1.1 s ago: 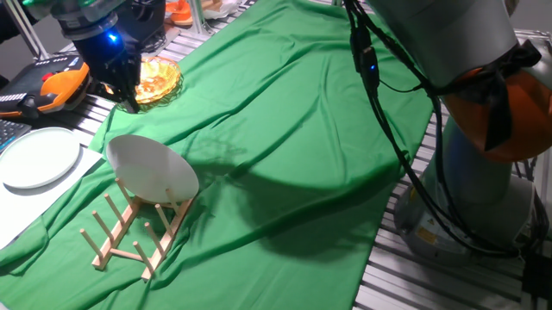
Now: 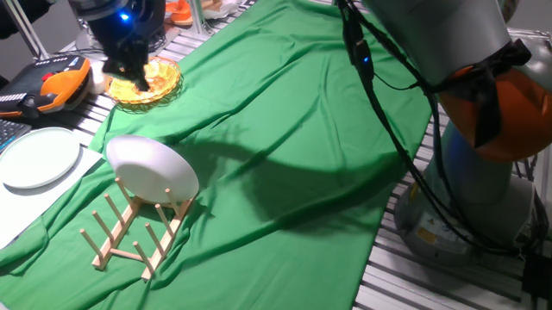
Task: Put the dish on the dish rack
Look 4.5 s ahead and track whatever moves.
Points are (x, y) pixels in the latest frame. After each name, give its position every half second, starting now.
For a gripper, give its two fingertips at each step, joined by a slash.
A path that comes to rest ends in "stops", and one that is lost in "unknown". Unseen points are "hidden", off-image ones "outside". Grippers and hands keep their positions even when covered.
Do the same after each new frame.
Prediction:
black robot gripper: (147, 90)/(141, 87) (162, 87)/(156, 84) stops

